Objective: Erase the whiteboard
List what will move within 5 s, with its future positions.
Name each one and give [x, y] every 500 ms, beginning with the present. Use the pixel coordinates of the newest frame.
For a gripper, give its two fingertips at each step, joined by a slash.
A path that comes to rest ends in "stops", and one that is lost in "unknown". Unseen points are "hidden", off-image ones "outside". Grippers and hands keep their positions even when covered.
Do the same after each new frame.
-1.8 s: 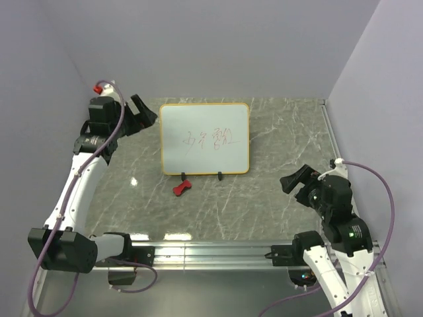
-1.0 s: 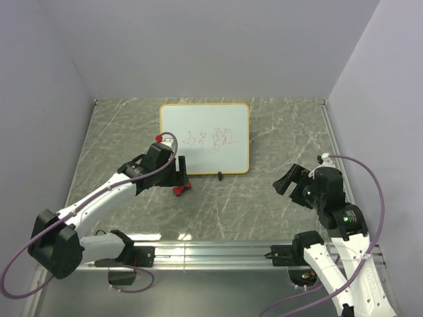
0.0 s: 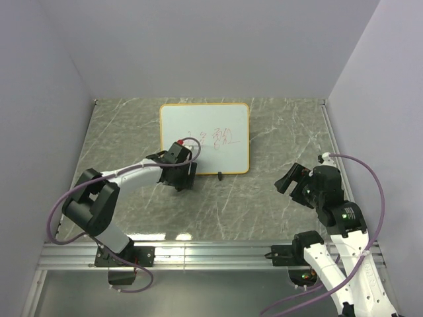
red bone-shaped eraser: [182, 185] [182, 185] [183, 185] [190, 188] [192, 190] [192, 190] [192, 190] [196, 193] [195, 182] [200, 154] [199, 148]
robot's left gripper: [176, 185]/[192, 187] [181, 177]/[195, 181] [177, 181]/[192, 185] [194, 185]/[206, 188] [182, 180]/[202, 185] [183, 184]/[200, 190] [189, 187]/[196, 190] [199, 190]/[200, 190] [195, 168]/[196, 168] [202, 149]/[202, 149] [201, 147]/[201, 147]
robot's right gripper: [277, 183]/[296, 193] [277, 183]/[296, 193] [277, 183]/[296, 193] [277, 183]/[296, 193] [277, 183]/[296, 193] [278, 183]/[296, 193] [278, 183]/[297, 193] [276, 178]/[295, 189] [273, 161]/[291, 171] [257, 122]/[273, 132] [247, 104]/[257, 111]

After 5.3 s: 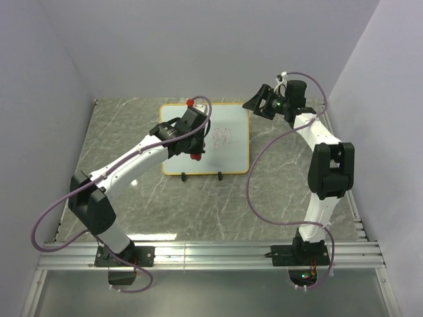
yellow-framed whiteboard: [205, 139] [204, 138] [201, 137] [197, 138] [195, 138] stops
red bone-shaped eraser: [198, 151] [208, 144] [220, 142] [228, 144] [210, 142] [226, 147] [212, 151] [212, 152] [214, 143] [202, 133] [195, 151]
robot's left gripper: [198, 149]/[199, 149] [207, 145]/[208, 145] [224, 143]/[225, 143] [228, 144]/[229, 144] [205, 139]/[205, 139] [228, 148]/[229, 148] [209, 153]/[210, 153] [208, 149]/[208, 149] [217, 145]/[218, 145] [203, 125]/[203, 125] [195, 155]/[195, 155]
robot's right gripper: [244, 106]/[254, 112] [240, 109]/[245, 113] [239, 112]/[241, 113] [235, 116]/[237, 117] [234, 119]/[236, 120] [235, 122]/[237, 123] [234, 123]/[237, 124] [235, 123]/[237, 124] [235, 124]/[237, 125] stops

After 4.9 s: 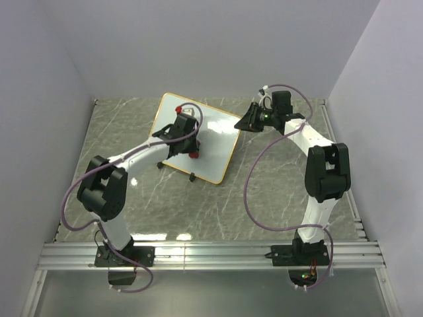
red bone-shaped eraser: [195, 149] [197, 156] [197, 126] [220, 143] [193, 139] [196, 134] [187, 135] [205, 144] [175, 145] [174, 146] [161, 146]
robot's left gripper: [195, 148]/[195, 148] [196, 154]/[197, 154] [198, 125]/[199, 125] [220, 143]/[221, 143] [193, 138]/[194, 138] [221, 143]/[221, 143] [187, 134]/[187, 134] [204, 143]/[205, 143] [176, 144]/[176, 144] [195, 148]/[196, 148] [155, 143]/[156, 143]

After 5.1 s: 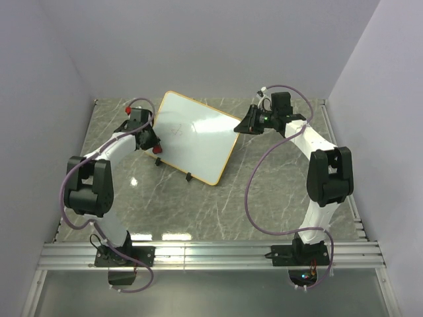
red bone-shaped eraser: [156, 145] [189, 141] [162, 144] [177, 130] [187, 113] [176, 124] [188, 122] [189, 129] [180, 149] [165, 179] [171, 188]
robot's left gripper: [156, 144]/[157, 144] [189, 140]/[190, 140] [161, 143]/[162, 143] [175, 133]/[175, 133] [189, 110]/[190, 110] [174, 125]/[175, 125] [194, 122]/[195, 122] [191, 132]/[192, 132] [182, 132]/[183, 132] [159, 183]/[166, 181] [148, 185]/[170, 178]
robot's right gripper: [236, 130]/[238, 131] [236, 130]/[238, 131] [236, 131]/[237, 132] [236, 132]/[238, 133] [237, 134]/[238, 135] [237, 134]/[238, 134] [237, 135]/[239, 135] [235, 130]/[243, 133] [240, 110]/[252, 114] [253, 132]/[266, 135] [262, 146]/[276, 147]

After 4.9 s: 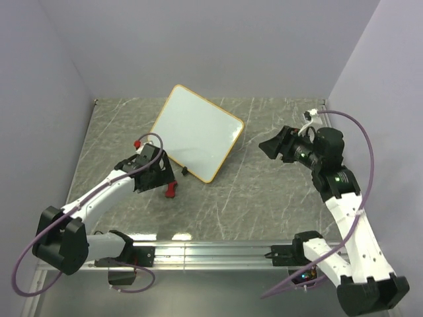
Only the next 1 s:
robot's left gripper: [149, 187]/[171, 180] [144, 154]/[168, 146] [129, 149]/[154, 138]
robot's right gripper: [261, 144]/[275, 146] [270, 176]/[282, 174] [272, 199]/[284, 197]

